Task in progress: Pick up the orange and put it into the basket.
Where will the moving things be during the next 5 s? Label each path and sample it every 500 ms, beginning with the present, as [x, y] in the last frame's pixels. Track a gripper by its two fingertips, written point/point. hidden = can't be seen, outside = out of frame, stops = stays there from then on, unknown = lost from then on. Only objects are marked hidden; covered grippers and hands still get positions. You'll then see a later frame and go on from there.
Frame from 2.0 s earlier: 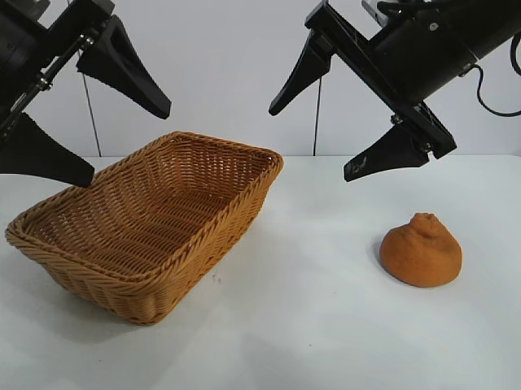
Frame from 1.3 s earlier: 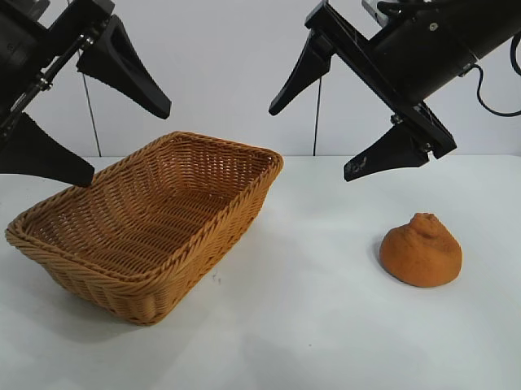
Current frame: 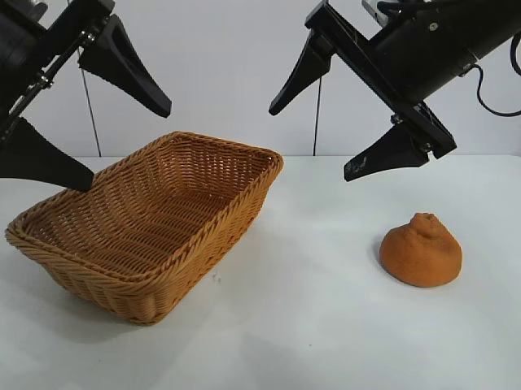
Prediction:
wicker basket: [147, 226] [147, 226] [147, 226] [147, 226] [147, 226] [147, 226] [147, 226] [147, 226] [175, 225] [153, 174] [155, 186]
left gripper: [168, 114]/[89, 187] [110, 130]/[19, 203] [73, 200]/[0, 278] [78, 179]/[0, 269] [106, 203]/[4, 302] [117, 219]/[25, 304] [132, 232]/[57, 301] [119, 258]/[67, 305] [95, 263]/[79, 285] [51, 197]/[37, 207] [60, 186]/[42, 193]

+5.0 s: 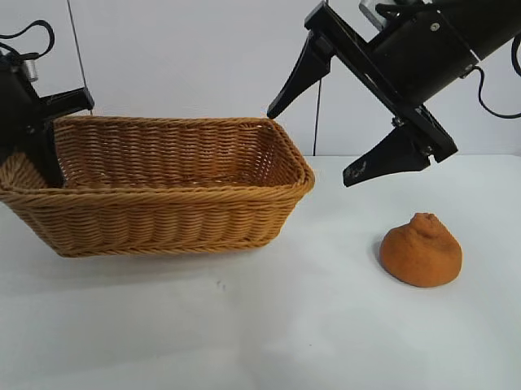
wicker basket: [155, 186] [168, 200] [170, 230] stops
left gripper: [60, 186]/[42, 193] [80, 200]/[60, 205] [88, 233]/[63, 238] [105, 223]/[32, 229] [60, 196]/[18, 202] [14, 168]/[4, 174] outside outside outside outside outside
right gripper: [269, 117]/[345, 183] [269, 117]/[345, 184] [269, 117]/[345, 184] [269, 117]/[345, 184] [270, 120]/[347, 186] [271, 123]/[349, 188] [272, 125]/[349, 189] [272, 125]/[349, 189] [275, 127]/[355, 188] [312, 136]/[399, 179] [396, 164]/[490, 182]

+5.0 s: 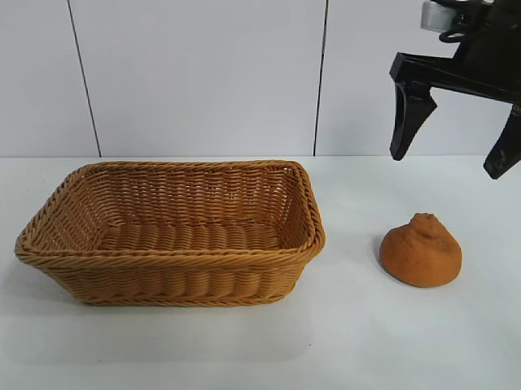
orange with knobbed top: [421, 252] [421, 252] [422, 239] [414, 128] [314, 107] [262, 136] [237, 182] [212, 228] [209, 233] stops
right gripper: [396, 158]/[492, 176] [386, 232]/[472, 246] [419, 242]/[451, 235] [415, 135]/[441, 123] [314, 115]/[341, 102] [251, 128]/[292, 117] [211, 150]/[274, 141] [171, 173]/[255, 165] [264, 133]/[346, 132] [375, 84]/[451, 92] [417, 119]/[503, 125]

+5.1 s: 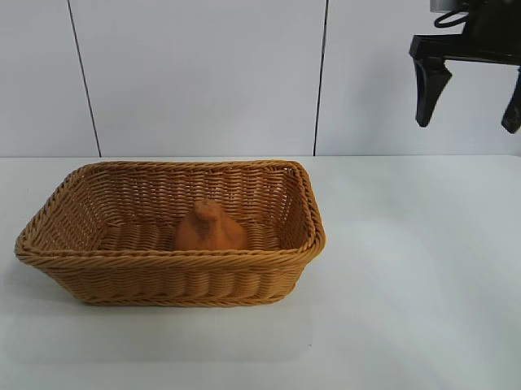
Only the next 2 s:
right gripper: [422, 126]/[510, 132] [519, 188]/[519, 195] outside outside outside

